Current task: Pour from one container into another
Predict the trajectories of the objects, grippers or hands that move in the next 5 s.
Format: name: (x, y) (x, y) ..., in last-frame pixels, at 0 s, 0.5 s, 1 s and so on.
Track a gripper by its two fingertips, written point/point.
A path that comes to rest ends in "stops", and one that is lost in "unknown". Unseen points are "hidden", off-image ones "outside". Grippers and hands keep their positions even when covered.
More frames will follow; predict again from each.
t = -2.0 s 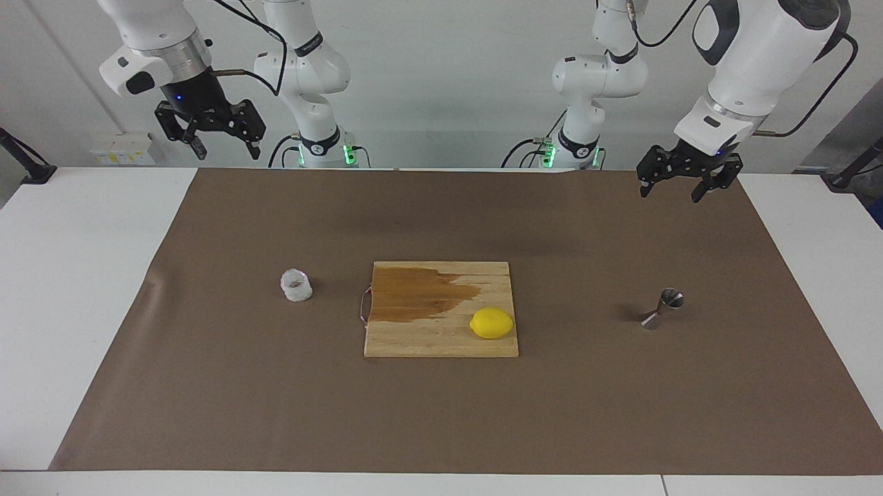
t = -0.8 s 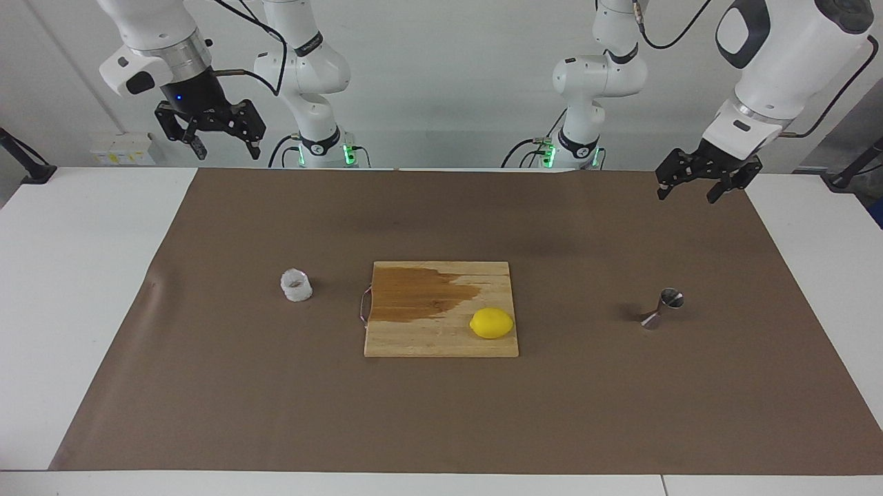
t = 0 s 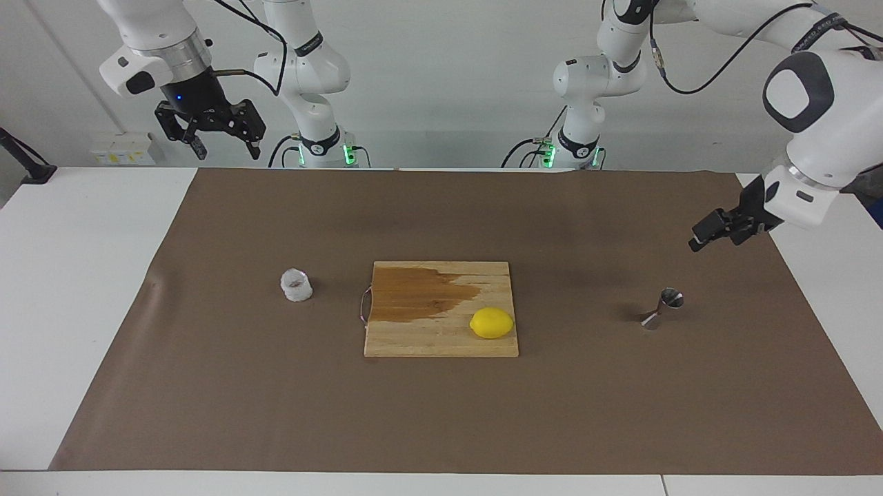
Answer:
metal jigger: (662, 309) (662, 309) (662, 309) (662, 309) (662, 309) (662, 309) (662, 309) (662, 309) (662, 309) (662, 306) (638, 295)
robot's left gripper: (708, 284)/(731, 265) (732, 318)/(738, 289) (741, 334)/(737, 304) (719, 336)/(705, 303) (703, 322)/(684, 289) (687, 327)/(666, 294) (674, 331)/(652, 297) (664, 326)/(649, 303) (659, 320)/(654, 312) (660, 317)/(655, 309) (624, 304)/(620, 296)

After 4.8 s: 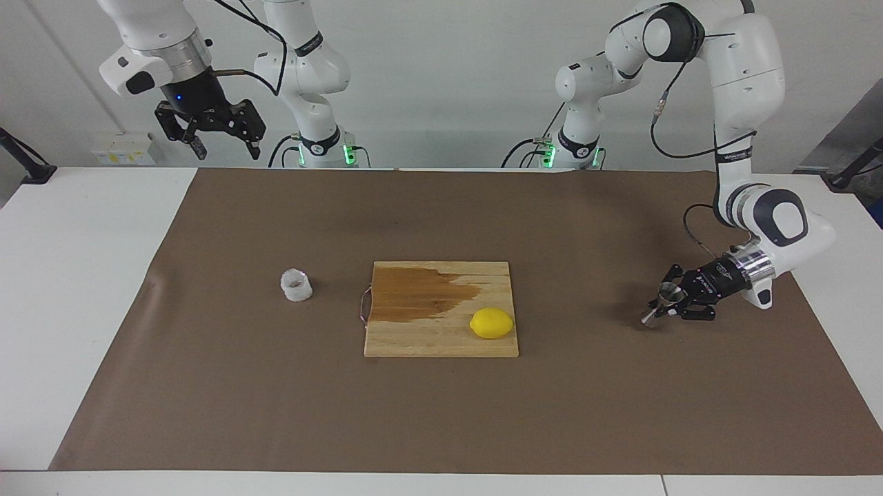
metal jigger: (661, 304) (615, 285) (537, 280) (488, 279) (474, 278) (445, 288) stops
robot's left gripper: (646, 313)/(640, 305) (601, 293)/(596, 285) (527, 292)/(522, 283) (469, 291)/(464, 283) (445, 299)/(441, 291) (438, 302)/(434, 294) (441, 311)/(431, 289) (445, 309)/(436, 279) (455, 287)/(456, 262) (501, 280)/(517, 260) (546, 267)/(576, 253)
robot's right gripper: (205, 155)/(255, 155) (205, 155)/(255, 155) (205, 155)/(255, 155) (205, 155)/(255, 155) (205, 155)/(255, 155) (205, 155)/(255, 155) (205, 155)/(255, 155) (205, 155)/(255, 155) (207, 151)/(256, 151) (205, 146)/(256, 138) (181, 177)/(222, 148)

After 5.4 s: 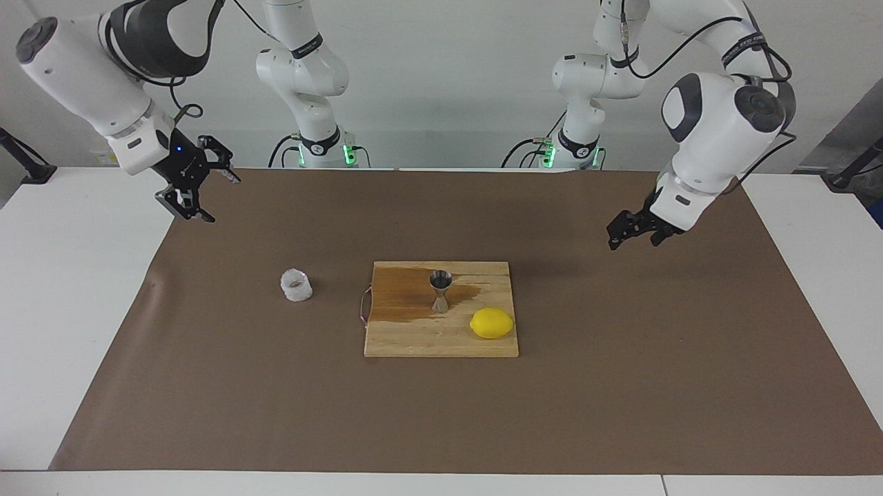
small translucent white cup: (295, 285) (295, 285) (295, 285) (295, 285) (295, 285) (296, 285) (312, 284) (359, 281) (400, 275) (412, 271) (417, 268)
robot's left gripper: (615, 246)/(654, 243) (669, 209)/(718, 208) (663, 193)/(714, 194) stops
robot's right gripper: (213, 219)/(236, 183) (250, 273)/(261, 236) (279, 292)/(285, 257) (286, 302)/(293, 269) (299, 303)/(305, 271) (308, 298)/(311, 278) (321, 300)/(324, 283) (365, 299)/(370, 280) (415, 294)/(421, 275) (411, 293)/(417, 276) (415, 287)/(418, 278)

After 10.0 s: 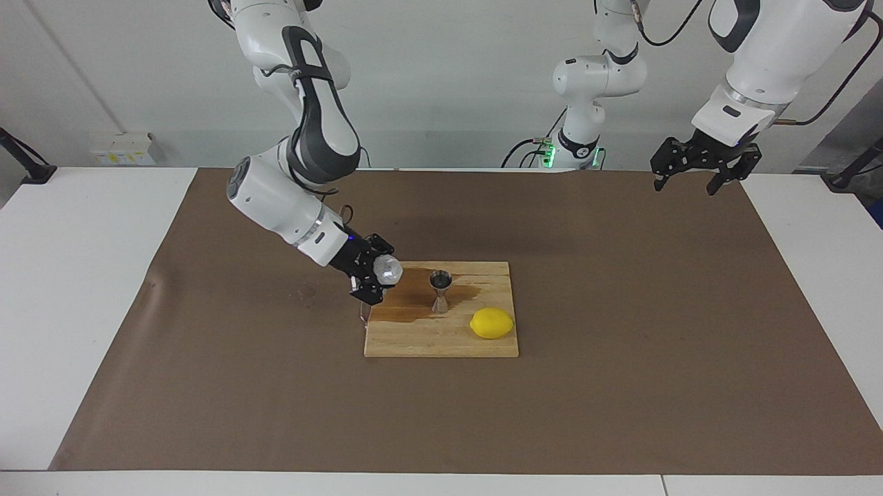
small translucent white cup: (388, 270) (369, 266) (319, 272) (301, 277) (294, 277) stops
robot's right gripper: (400, 291)/(402, 283) (356, 286)/(357, 279) (324, 291)/(325, 284) (315, 292)/(316, 285) (310, 292)/(312, 284) (302, 301)/(308, 271) (278, 293)/(285, 261) (251, 262)/(267, 227) (259, 264)/(288, 235) (287, 255)/(326, 241) (263, 211)/(308, 211)

